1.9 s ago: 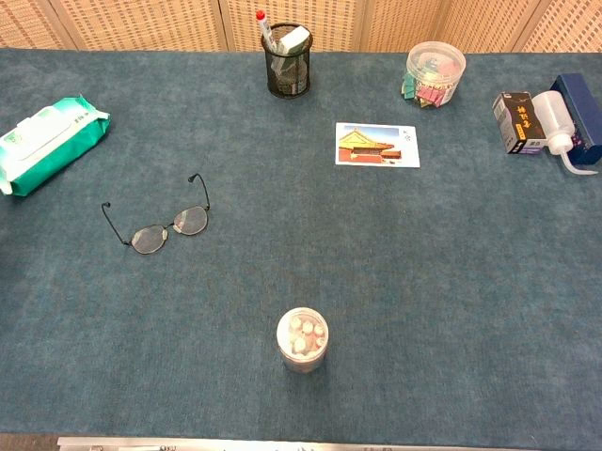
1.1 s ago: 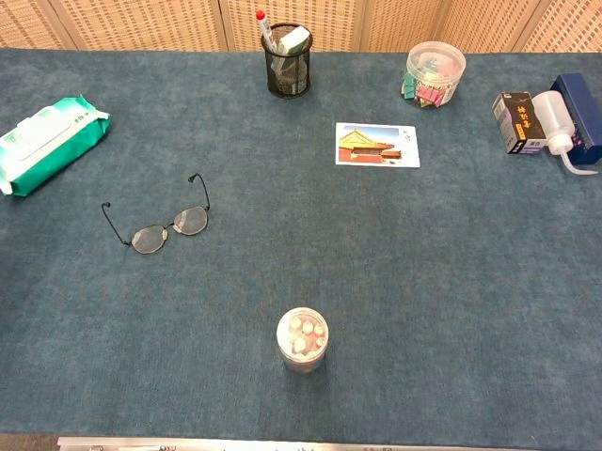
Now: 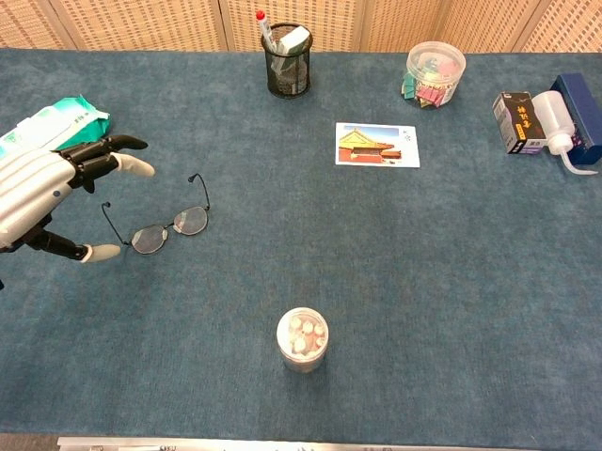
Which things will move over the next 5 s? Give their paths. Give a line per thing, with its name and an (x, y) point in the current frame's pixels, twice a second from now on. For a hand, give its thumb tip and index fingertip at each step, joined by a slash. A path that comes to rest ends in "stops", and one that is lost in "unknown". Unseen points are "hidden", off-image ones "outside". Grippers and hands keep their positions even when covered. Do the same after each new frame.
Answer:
black thin-framed eyeglasses: (160, 219) (160, 219) (160, 219) (159, 218) (151, 216) (138, 216) (125, 216) stops
five-fingered robot hand: (119, 249)/(152, 172) (138, 235)/(169, 159) (139, 219)/(162, 148) (133, 211)/(141, 171) (115, 207)/(106, 183) (89, 197)/(79, 173) (80, 194)/(75, 163) (60, 174)/(54, 125) (31, 155)/(21, 110) (55, 167)/(46, 124) (70, 174)/(61, 132)

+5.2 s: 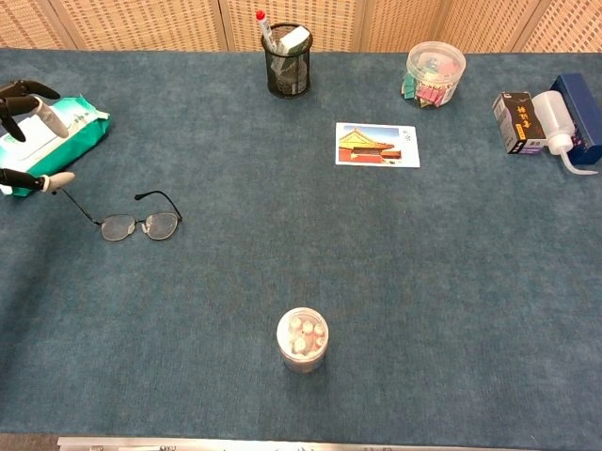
black thin-framed eyeglasses: (127, 217) (131, 226) (126, 235) (118, 236) (113, 237) stops
five-fingered robot hand: (73, 176)/(65, 134) (99, 188)/(93, 149) (122, 209)/(120, 171) (134, 227)/(135, 191) (137, 233)/(140, 198) (110, 215)/(109, 177) (69, 201)/(65, 142) (62, 217)/(61, 130) (88, 231)/(92, 143) (96, 218)/(100, 137) (94, 211)/(100, 135)

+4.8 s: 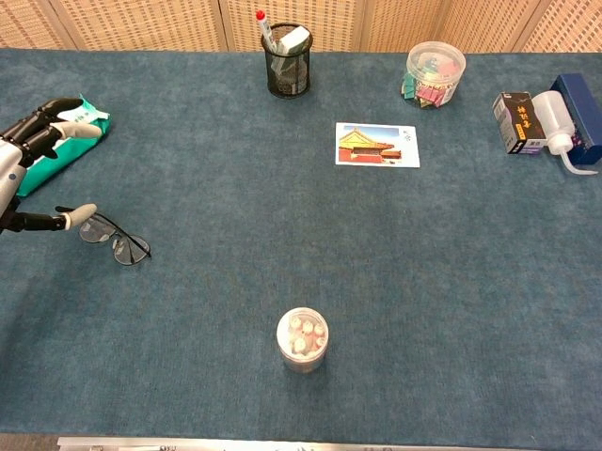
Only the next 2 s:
five-fingered robot hand: (95, 208)/(100, 133) (93, 215)/(100, 140) (95, 219)/(104, 149) (100, 227)/(113, 162) (93, 220)/(101, 146)

